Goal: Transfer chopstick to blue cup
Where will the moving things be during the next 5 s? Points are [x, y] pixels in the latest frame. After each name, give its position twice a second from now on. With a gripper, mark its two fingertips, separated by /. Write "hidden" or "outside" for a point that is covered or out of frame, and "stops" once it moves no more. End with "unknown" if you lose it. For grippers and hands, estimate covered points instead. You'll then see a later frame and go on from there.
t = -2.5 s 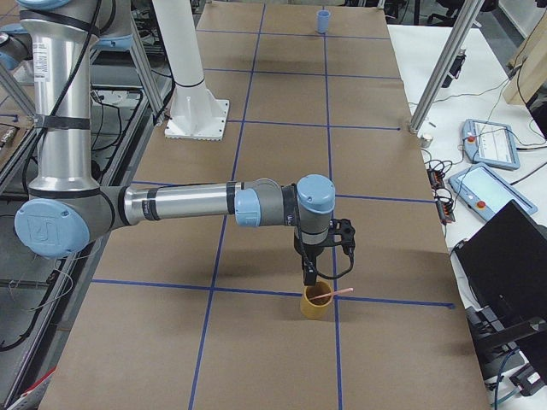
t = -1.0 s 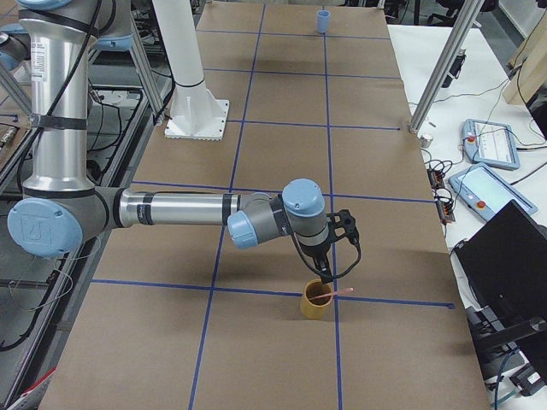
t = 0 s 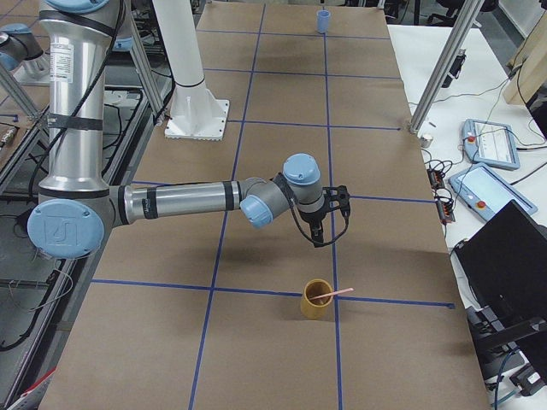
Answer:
blue cup: [323, 21] [323, 21] [323, 21] [324, 21] [325, 21] [325, 21] [329, 18] [324, 40] [315, 72] [303, 98] [294, 111]
left gripper: outside outside [322, 15]/[322, 12] [323, 15]/[323, 12] [325, 14]/[325, 12] [326, 14]/[326, 12] [330, 11]/[330, 9] [324, 33]/[324, 31] [314, 64]/[314, 62] [302, 89]/[302, 88] [295, 99]/[295, 97]

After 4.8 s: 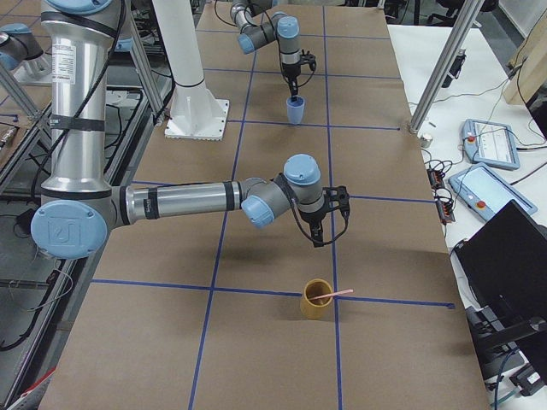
pink chopstick: [329, 295] [329, 295] [329, 295] [329, 295] [329, 295] [329, 295] [329, 295] [329, 295] [328, 294] [332, 288] [336, 281]
left gripper: [294, 101]/[294, 99] [296, 96]/[296, 94] [298, 92]/[298, 88] [299, 89]/[299, 85] outside outside outside outside outside outside outside
right gripper: [319, 247]/[319, 240] [319, 247]/[319, 240] [319, 246]/[319, 239] [320, 250]/[320, 243] [324, 266]/[324, 259] [327, 282]/[327, 275] [335, 292]/[334, 284] [343, 301]/[342, 291] [343, 293]/[343, 289] [347, 285]/[347, 281] [353, 276]/[353, 273]

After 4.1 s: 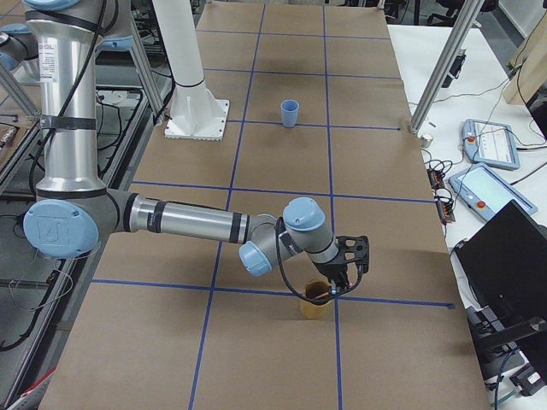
pink chopstick: [328, 294] [333, 287] [337, 279] [340, 262] [338, 217] [337, 172] [332, 133] [316, 111] [305, 98] [300, 101] [296, 105]
right gripper: [343, 291]/[343, 288] [349, 283]/[348, 279] [355, 274]/[354, 271] [359, 256]/[358, 253] [358, 212]/[357, 209] [356, 168]/[356, 165] [351, 129]/[350, 126] [333, 106]/[332, 103] [320, 91]/[318, 88] [314, 93]/[311, 89] [309, 95]/[303, 89]

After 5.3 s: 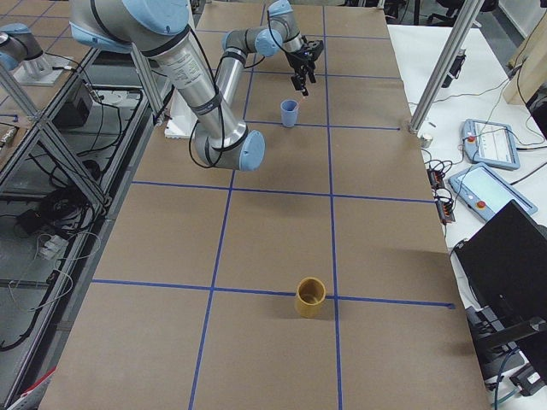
right gripper: [306, 96]/[298, 90] [332, 109]/[328, 103] [342, 138]/[342, 133] [325, 196]/[324, 190] [307, 254]/[307, 247] [292, 294]/[292, 287] [285, 300]/[285, 293] stops

